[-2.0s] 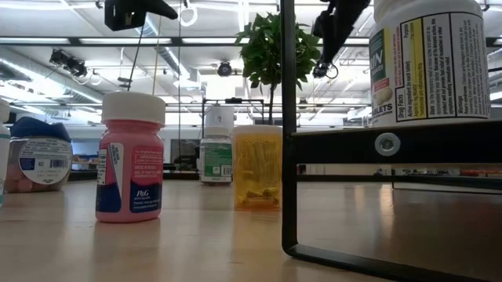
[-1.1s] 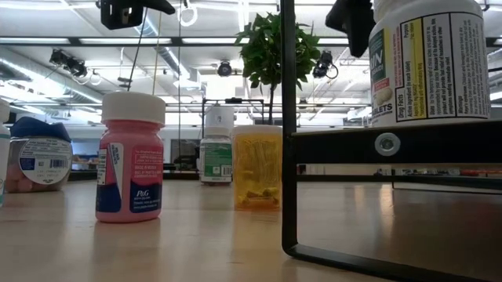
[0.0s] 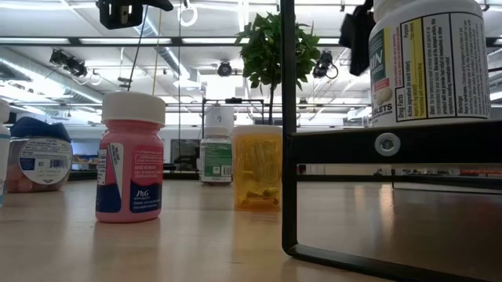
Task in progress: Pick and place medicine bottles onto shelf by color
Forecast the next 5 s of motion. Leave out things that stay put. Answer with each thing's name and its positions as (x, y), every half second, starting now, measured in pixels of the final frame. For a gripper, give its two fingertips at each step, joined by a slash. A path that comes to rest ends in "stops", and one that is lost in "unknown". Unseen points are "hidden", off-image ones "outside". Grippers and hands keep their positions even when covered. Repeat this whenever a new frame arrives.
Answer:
large white aspirin bottle: (428, 56) (428, 56) (458, 45) (464, 43) (471, 41) stops
robot's left gripper: (171, 9)/outside (169, 7)/outside (166, 5)/outside (166, 5)/outside (166, 6)/outside outside outside outside stops
robot's right gripper: (380, 31)/(357, 73) (396, 17)/(367, 68) outside/(391, 58) outside/(401, 55) (360, 5)/(348, 59) (312, 38)/(303, 76) (289, 86)/(273, 112) (264, 106)/(248, 126) (260, 125)/(243, 139) stops

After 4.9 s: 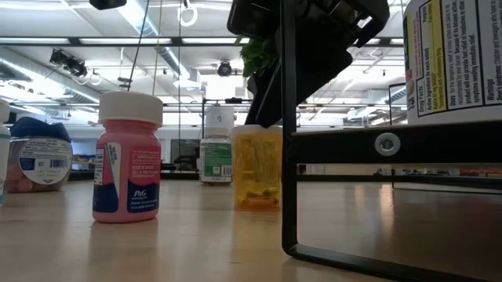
orange pill bottle: (258, 168) (260, 167) (263, 168) (263, 168) (263, 168) (263, 168) (263, 168) (262, 167) (257, 157) (282, 103) (306, 78)
robot's right gripper: (258, 126)/(244, 140) (260, 125)/(248, 137) (254, 95)/(244, 113) (276, 97)/(251, 117) (265, 98)/(239, 115) (272, 132)/(240, 142) (271, 139)/(244, 145) (267, 139)/(246, 144) (259, 127)/(244, 134) (288, 73)/(271, 90) (288, 43)/(290, 65)

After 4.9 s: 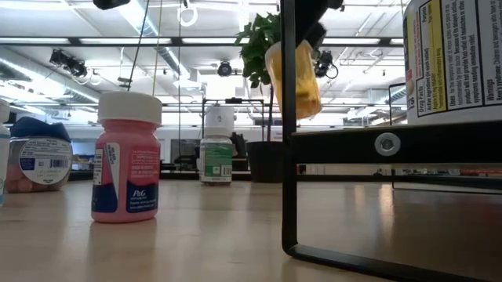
orange pill bottle: (293, 80) (361, 69) hidden hidden hidden hidden hidden hidden hidden hidden hidden
robot's right gripper: (288, 49)/(286, 71) (355, 38)/(359, 57) outside outside outside outside outside outside outside outside (316, 7)/(325, 37)

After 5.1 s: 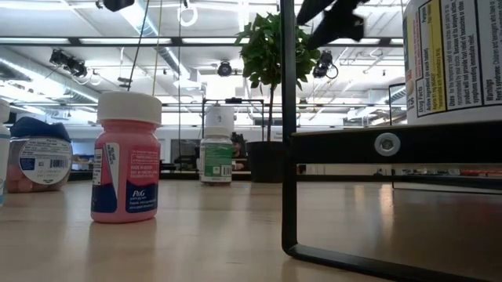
green-labeled medicine bottle: (216, 156) (216, 156) (216, 156) (216, 156) (215, 156) (213, 156) (213, 156) (213, 156) (218, 148) (250, 109) (310, 63)
robot's left gripper: outside (183, 7)/outside (174, 16)/outside (171, 8)/outside stops
robot's right gripper: (301, 19)/(310, 44) (256, 44)/(261, 56) (222, 80)/(231, 88) (212, 96)/(229, 103) (205, 116)/(224, 123) (208, 119)/(226, 124) (204, 130)/(221, 134) (203, 127)/(219, 131) (203, 122)/(215, 126) (235, 77)/(247, 89) (287, 23)/(299, 43)

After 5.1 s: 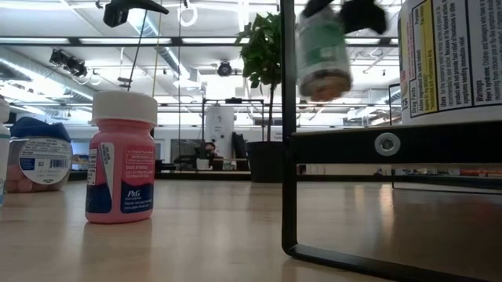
robot's left gripper: (170, 9)/outside (171, 9)/outside (180, 15)/outside (209, 13)/outside (217, 10)/outside outside (212, 1)/outside (208, 19)/outside (186, 20)/outside (149, 37)/(157, 25) (116, 82)/(127, 81)
robot's right gripper: (306, 14)/(319, 36) (440, 9)/(439, 37) outside outside outside outside outside outside outside outside outside

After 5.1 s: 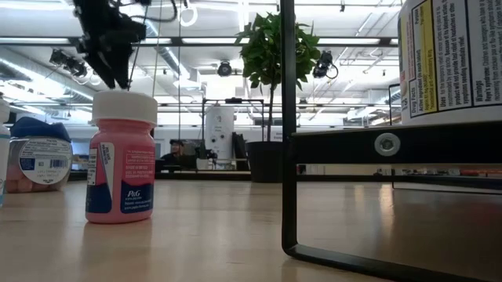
yellow vitamin bottle: hidden hidden hidden hidden (159, 144) (204, 134) (248, 125) (283, 119) (281, 127) (279, 135) (278, 141)
robot's left gripper: (116, 87)/(129, 88) (112, 108)/(132, 108) (116, 128)/(134, 127) (124, 127)/(142, 127) (155, 122)/(167, 116) (192, 121)/(206, 106) (221, 96)/(236, 82) (274, 95)/(294, 80) (263, 112)/(286, 100) (256, 74)/(289, 44) (232, 30)/outside
robot's right gripper: outside outside outside/(437, 1) outside/(444, 1) outside/(427, 7) outside/(380, 22) outside/(373, 18) outside outside outside outside/(364, 17)

